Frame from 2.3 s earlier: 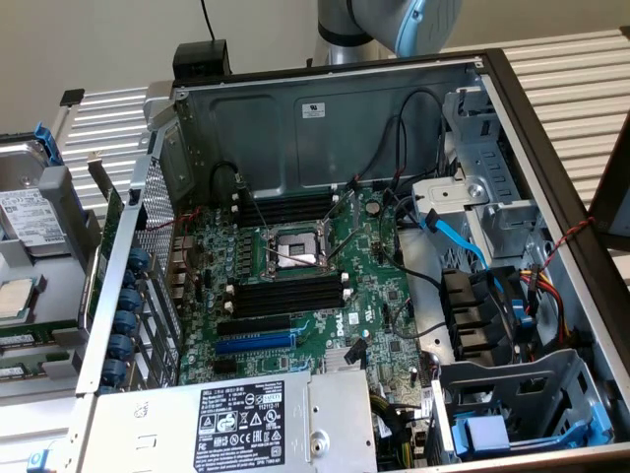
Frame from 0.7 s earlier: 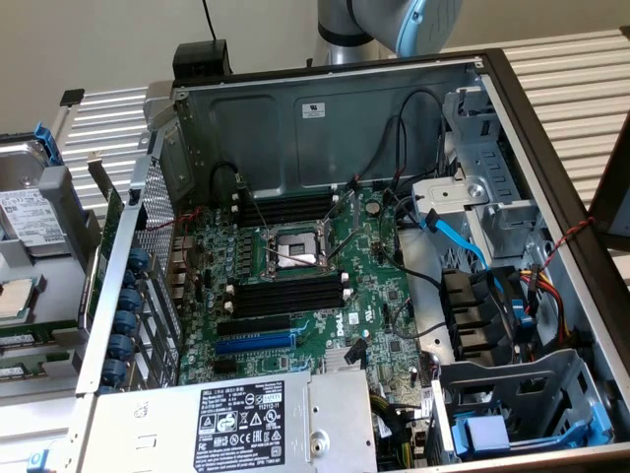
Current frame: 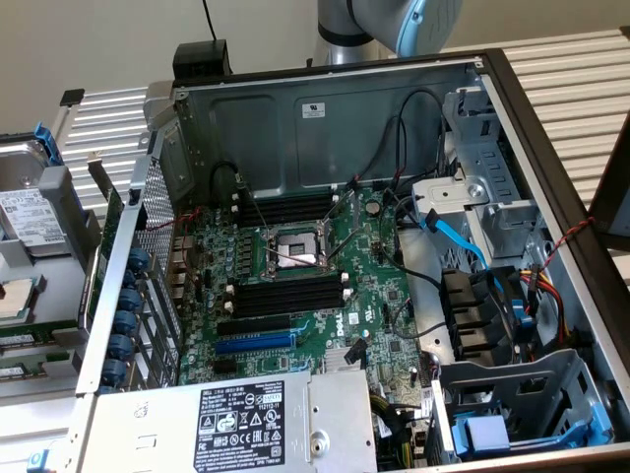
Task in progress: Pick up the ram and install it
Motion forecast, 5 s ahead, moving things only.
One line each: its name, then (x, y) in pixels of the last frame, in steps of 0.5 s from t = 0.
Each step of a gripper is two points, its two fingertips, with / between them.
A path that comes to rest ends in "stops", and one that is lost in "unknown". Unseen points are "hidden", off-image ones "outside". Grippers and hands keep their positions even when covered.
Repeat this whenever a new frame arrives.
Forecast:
black robot gripper: outside outside (0, 347)/(10, 313) (3, 352)/(13, 318) (6, 356)/(15, 322) (9, 360)/(18, 325) (12, 364)/(20, 329) (15, 369)/(22, 333) (18, 373)/(24, 336) (20, 375)/(26, 340) (22, 376)/(28, 344)

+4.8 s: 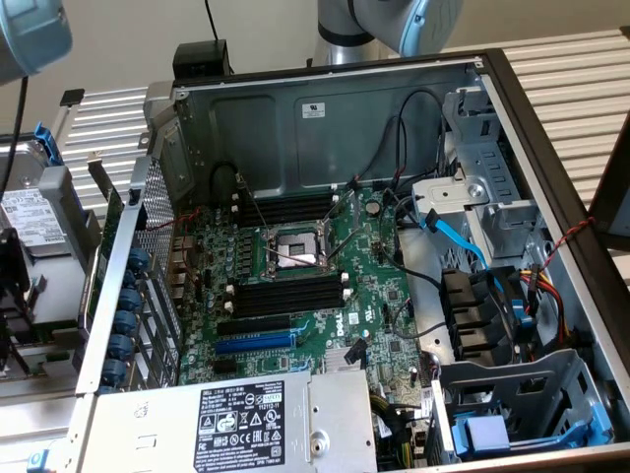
black robot gripper: (22, 375)/(28, 343) (22, 376)/(28, 345) (23, 376)/(29, 347) (24, 376)/(30, 349) (25, 376)/(30, 351) (26, 376)/(31, 352) (26, 375)/(32, 353) (27, 375)/(32, 355) (28, 371)/(32, 358) stops

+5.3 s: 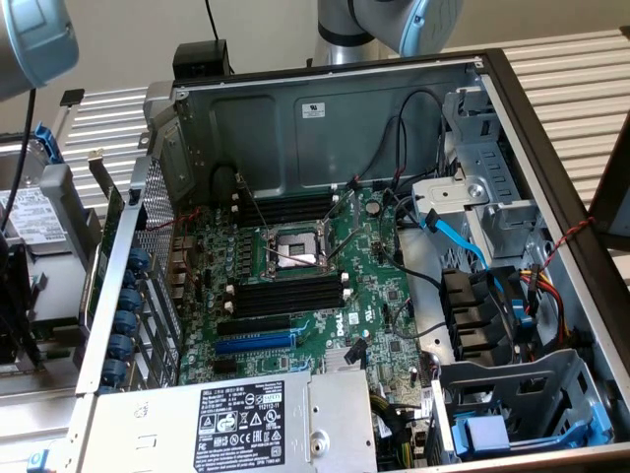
green RAM stick: (12, 366) (10, 361) (7, 356) (5, 352) (4, 339) (3, 323) (2, 308) (1, 291) (0, 272) (1, 255) (1, 238)
black robot gripper: (29, 368)/(30, 362) (25, 363)/(27, 357) (22, 359)/(24, 353) (19, 355)/(21, 349) outside outside outside outside outside outside outside

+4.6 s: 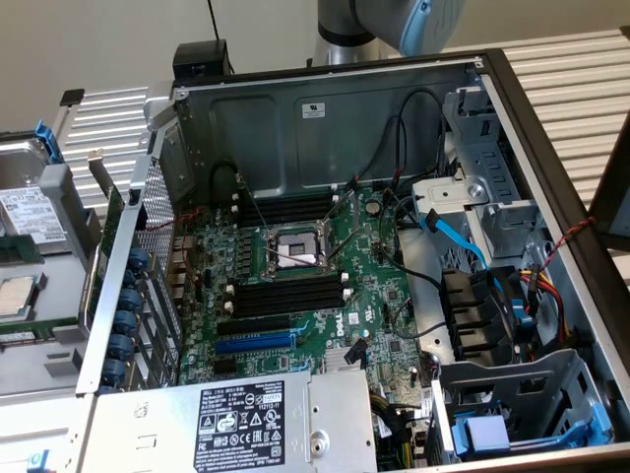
green RAM stick: (1, 251) (2, 235) (2, 219) (4, 206) (6, 195) (25, 185) (43, 177) (51, 176) (65, 174) (87, 170) (110, 167)
black robot gripper: outside outside (3, 221)/(4, 215) (11, 208)/(13, 202) (21, 197)/(23, 191) (40, 188)/(42, 182) (59, 181)/(61, 175) (66, 179)/(68, 173) (80, 176)/(82, 170) (103, 172)/(105, 166) (126, 169)/(128, 163)

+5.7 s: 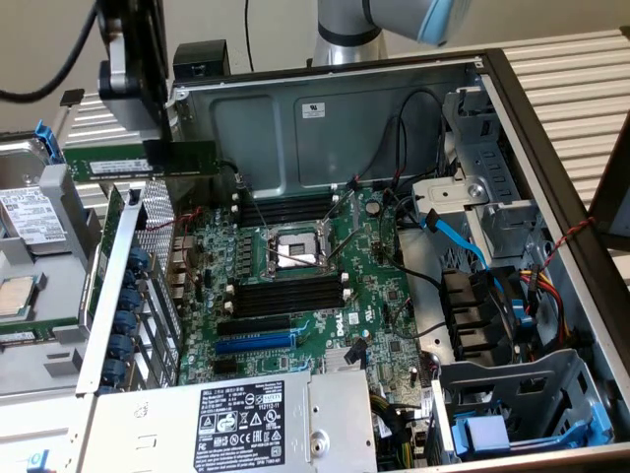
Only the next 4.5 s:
green RAM stick: (141, 162) (167, 158) (193, 154) (216, 151) (239, 149) (262, 146) (276, 145) stops
black robot gripper: (159, 164)/(160, 158) (186, 160)/(187, 154) (213, 157)/(214, 151) (236, 154)/(237, 149) (259, 152)/(260, 146) (282, 150)/(283, 144) (295, 149)/(296, 143) stops

